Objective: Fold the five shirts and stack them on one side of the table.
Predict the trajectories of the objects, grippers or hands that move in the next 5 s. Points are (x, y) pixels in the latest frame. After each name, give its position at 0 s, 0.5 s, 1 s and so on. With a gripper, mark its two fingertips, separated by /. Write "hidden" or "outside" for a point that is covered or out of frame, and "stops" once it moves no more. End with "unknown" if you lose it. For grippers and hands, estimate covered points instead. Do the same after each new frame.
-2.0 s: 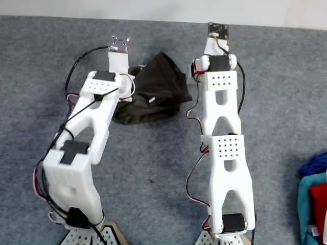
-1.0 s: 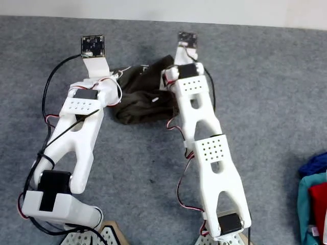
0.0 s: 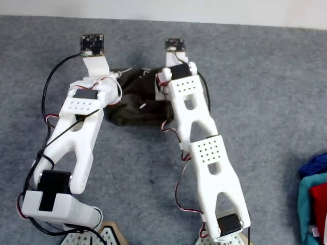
dark brown shirt: (142, 96) (177, 89) (254, 80) (316, 100) hidden hidden hidden hidden hidden hidden hidden
right gripper: (165, 89)/(169, 88) (203, 73)/(208, 73) (259, 57)/(264, 59) outside outside outside outside outside outside outside outside

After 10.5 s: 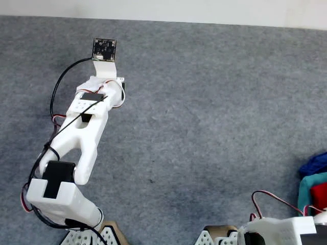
left gripper: (106, 96)/(119, 97) (91, 95)/(103, 94) (75, 94)/(87, 91) (67, 108)/(77, 104) (66, 143)/(73, 140) (76, 161)/(82, 160) (79, 169)/(85, 169) (80, 174)/(86, 173) stops
right gripper: outside outside outside (276, 119)/(282, 122) (232, 164)/(238, 164) (217, 173)/(223, 171) (216, 176)/(222, 175) stops

